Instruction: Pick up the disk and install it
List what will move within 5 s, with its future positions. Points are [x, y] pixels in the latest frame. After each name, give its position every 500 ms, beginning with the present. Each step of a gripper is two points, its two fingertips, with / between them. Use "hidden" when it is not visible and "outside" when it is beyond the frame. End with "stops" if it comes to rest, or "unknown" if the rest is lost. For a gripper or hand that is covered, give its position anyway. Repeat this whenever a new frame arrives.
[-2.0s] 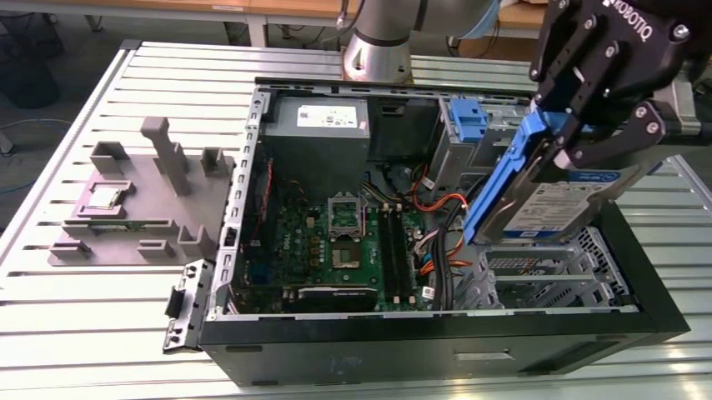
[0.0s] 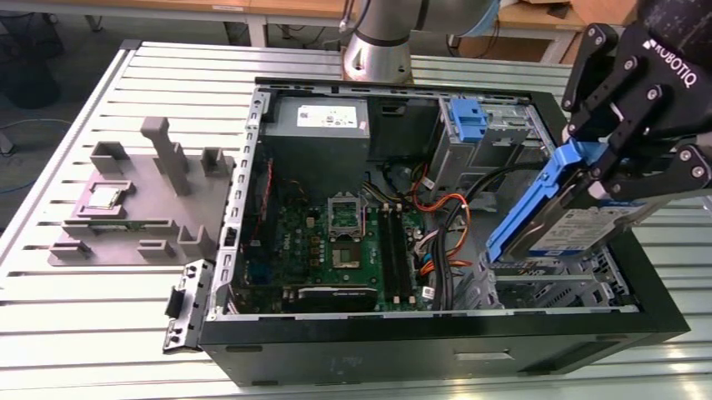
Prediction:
hard disk in blue caddy: [582, 208] [585, 213] [586, 217] [585, 219] [583, 222] [580, 225] [578, 227] [577, 228] [573, 232] [552, 252] [531, 273]
gripper: [560, 170]/[573, 199] [563, 176]/[576, 204] [562, 180]/[575, 209] [559, 185]/[573, 213] [558, 188]/[571, 217] [555, 193]/[568, 221] [553, 197]/[565, 225] [553, 198]/[565, 226] [553, 198]/[565, 226] [552, 194]/[567, 229] [548, 195]/[566, 236]

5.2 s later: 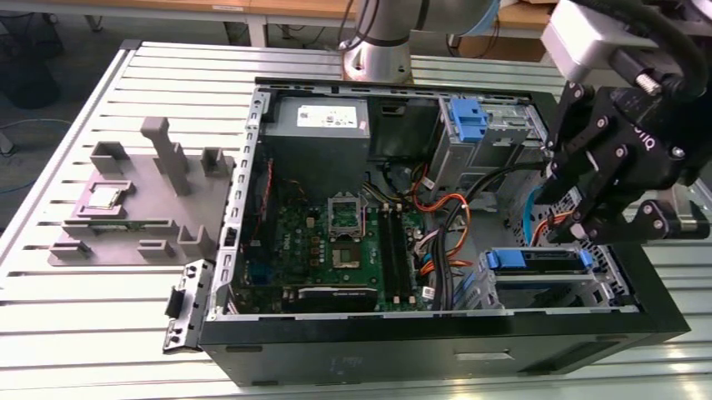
gripper: [546, 198]/[563, 238] [543, 211]/[554, 237] [543, 229]/[544, 231] [540, 235]/[540, 235] [535, 240]/[535, 241] [534, 245]/[534, 245] stops

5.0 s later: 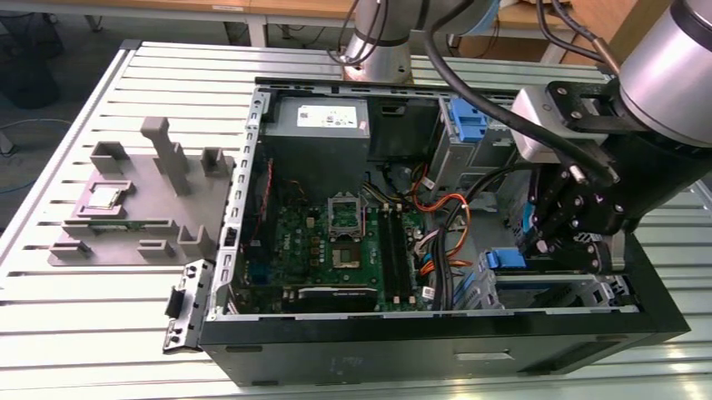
gripper: [532, 248]/[532, 248] [544, 247]/[544, 248] [545, 248]/[545, 248] [548, 246]/[548, 246] [553, 242]/[553, 242] [555, 240]/[555, 240] [554, 240]/[554, 241] [554, 241]/[554, 241] [565, 240]/[565, 240] [575, 237]/[576, 237] [584, 232]/[584, 233]

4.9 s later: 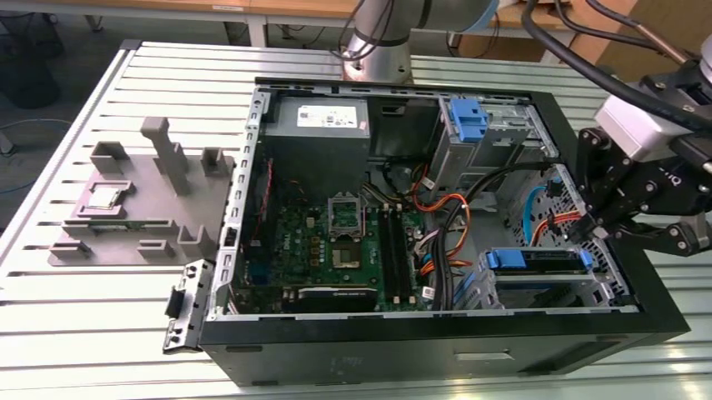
gripper: [582, 233]/[582, 234] [590, 228]/[590, 228] [593, 221]/[593, 221] [594, 218]/[594, 218] [599, 218]/[599, 218] [599, 219]/[599, 219] [600, 219]/[600, 219] [601, 220]/[602, 220] [600, 216]/[601, 216] stops

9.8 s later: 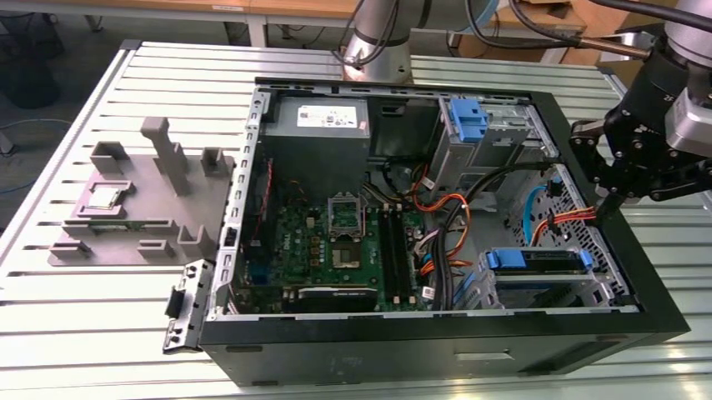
gripper: [607, 208]/[608, 208] [607, 207]/[607, 208] [606, 206]/[606, 206] [606, 205]/[606, 205] [606, 205]/[606, 205] [602, 204]/[610, 206] [601, 205]/[611, 207] [600, 206]/[617, 209] [595, 206]/[620, 211] [590, 210]/[614, 214] [590, 211]/[612, 215]

